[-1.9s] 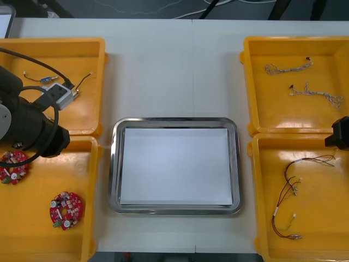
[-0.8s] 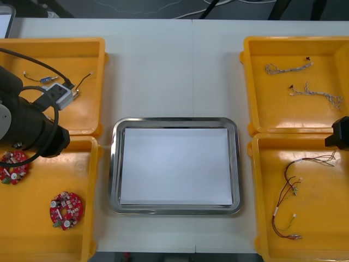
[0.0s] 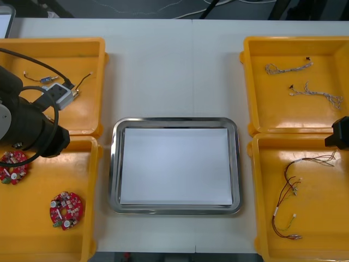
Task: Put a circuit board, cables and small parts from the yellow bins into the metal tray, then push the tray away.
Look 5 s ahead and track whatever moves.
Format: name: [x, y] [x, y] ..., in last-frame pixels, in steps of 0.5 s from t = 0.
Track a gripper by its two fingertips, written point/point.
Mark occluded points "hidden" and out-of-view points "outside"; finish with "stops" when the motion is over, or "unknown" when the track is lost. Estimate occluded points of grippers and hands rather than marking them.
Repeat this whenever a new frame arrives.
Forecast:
robot's left gripper: [66, 144]/[49, 134] [66, 144]/[49, 134] [66, 144]/[49, 134] [66, 144]/[49, 134] [66, 144]/[49, 134] [66, 144]/[49, 134] [68, 155]/[52, 145] [49, 163]/[33, 154] [33, 178]/[19, 165] [26, 195]/[14, 179] [29, 198]/[16, 184]
robot's right gripper: [326, 145]/[347, 148] [326, 145]/[347, 148] [326, 145]/[347, 148] [326, 145]/[347, 148] [326, 145]/[347, 148] [326, 145]/[347, 148] [326, 147]/[347, 150] [319, 156]/[339, 160] [300, 168]/[318, 178] [289, 182]/[306, 194] [279, 191]/[295, 203]

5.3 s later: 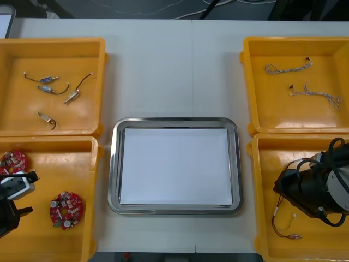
red round circuit board: [67, 210] [67, 210] [67, 210] [67, 210] [67, 210] [67, 210] [68, 211] [64, 205] [56, 195] [49, 186] [60, 166]
red, black and yellow cable: [285, 210] [285, 210] [285, 210] [289, 208] [301, 203] [317, 193] [306, 197] [302, 198] stops
robot's left gripper: [31, 209]/[22, 191] [41, 228]/[35, 210] [49, 234]/[43, 216] [54, 235]/[49, 217] [58, 238]/[53, 220] [57, 234]/[54, 219] [57, 229]/[55, 222] [55, 226]/[55, 224] [52, 220]/[52, 219] [38, 202]/[37, 200] [43, 175]/[42, 174]
robot's right gripper: [275, 190]/[291, 203] [274, 190]/[289, 203] [281, 198]/[282, 199] [284, 201]/[284, 201] [299, 193]/[299, 194] [322, 188]/[322, 188] [321, 186]/[329, 191] [316, 181]/[335, 193] [299, 180]/[316, 192] [288, 184]/[304, 195] [283, 191]/[300, 201]

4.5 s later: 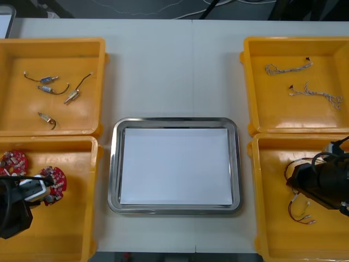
red round circuit board: [49, 186] [60, 166] [72, 147] [94, 150] [109, 156] [121, 163] [131, 171] [134, 174] [137, 177] [142, 179] [141, 179]
red, black and yellow cable: [302, 198] [302, 198] [302, 198] [302, 198] [307, 197] [323, 184] [341, 169] [341, 160] [329, 155] [317, 156] [315, 156]
robot's left gripper: [38, 202]/[37, 200] [43, 175]/[42, 174] [63, 162]/[62, 161] [91, 169]/[90, 168] [105, 177]/[103, 176] [118, 183]/[116, 182] [130, 190]/[129, 189] [134, 196]/[132, 195] [137, 194]/[136, 194] [142, 199]/[140, 198] [141, 198]/[139, 197]
robot's right gripper: [288, 184]/[304, 195] [283, 191]/[300, 201] [282, 195]/[298, 204] [289, 198]/[290, 198] [291, 201]/[292, 201] [315, 192]/[316, 193] [339, 175]/[340, 175] [342, 168]/[343, 168] [325, 170]/[326, 170] [313, 174]/[314, 174] [312, 174]/[313, 174]

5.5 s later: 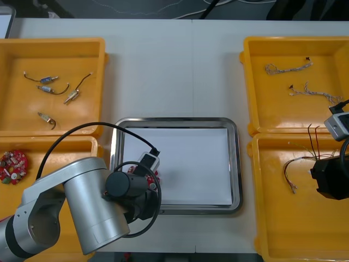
red, black and yellow cable: [316, 156] [313, 157] [285, 165] [252, 175] [216, 174] [203, 177] [197, 183] [195, 186] stops
robot's left gripper: [152, 201]/[136, 192] [149, 195]/[132, 187] [125, 169]/[106, 164] [91, 145]/[70, 144] [71, 125]/[51, 129] [39, 111]/[18, 118] [27, 113]/[7, 122] [30, 101]/[11, 110] [39, 101]/[23, 111] [45, 100]/[29, 109] [47, 101]/[32, 110]
robot's right gripper: [312, 174]/[313, 174] [310, 175]/[311, 175] [283, 179]/[284, 179] [259, 188]/[260, 187] [223, 182]/[224, 181] [213, 183]/[213, 182] [203, 192]/[203, 191] [200, 195]/[202, 187] [201, 194]/[206, 175] [212, 173]/[223, 157] [228, 139]/[247, 132]

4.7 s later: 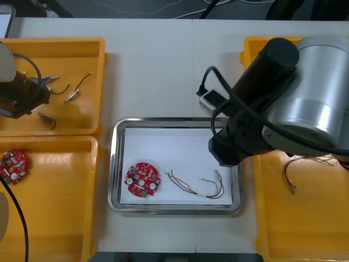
small metal solenoid with black lead: [47, 120] [47, 120] [47, 120] [47, 119] [47, 119] [46, 118] [47, 114] [53, 96] [78, 100] [101, 126] hidden
robot's left gripper: [46, 102]/[31, 111] [47, 102]/[32, 112] [48, 112]/[33, 122] [55, 115]/[41, 124] [52, 118]/[45, 123] [51, 120]/[47, 123] [50, 119]/[46, 122] [60, 95]/[55, 97] [86, 100]/[81, 101] [110, 127]/[105, 127] [127, 139]/[123, 139]
robot's right gripper: [215, 155]/[231, 142] [243, 134]/[263, 131] [295, 124]/[316, 127] [325, 119]/[347, 126] [333, 110]/outside [321, 85]/[340, 89] [320, 81]/[338, 81] [312, 82]/[329, 79] [292, 91]/[307, 87] [290, 93]/[304, 89] [297, 91]/[297, 91]

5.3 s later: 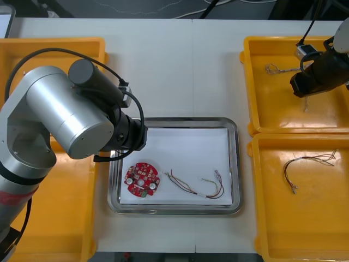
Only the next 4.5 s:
grey twisted cable: [310, 89] [304, 92] [296, 99] [293, 100] [295, 102] stops
robot's left gripper: [134, 141]/[130, 141] [136, 144]/[131, 144] [138, 145]/[134, 145] [141, 146]/[137, 146] [142, 145]/[138, 146] [147, 144]/[131, 145] [145, 137]/[127, 139] [112, 107]/[94, 114] [83, 89]/[64, 93] [75, 77]/[56, 75]
robot's right gripper: [297, 94]/[297, 94] [291, 98]/[291, 98] [282, 105]/[283, 105] [274, 99]/[289, 97] [280, 85]/[296, 86] [289, 86]/[305, 91] [291, 94]/[306, 100] [291, 97]/[306, 104] [290, 98]/[302, 103] [295, 99]/[296, 99]

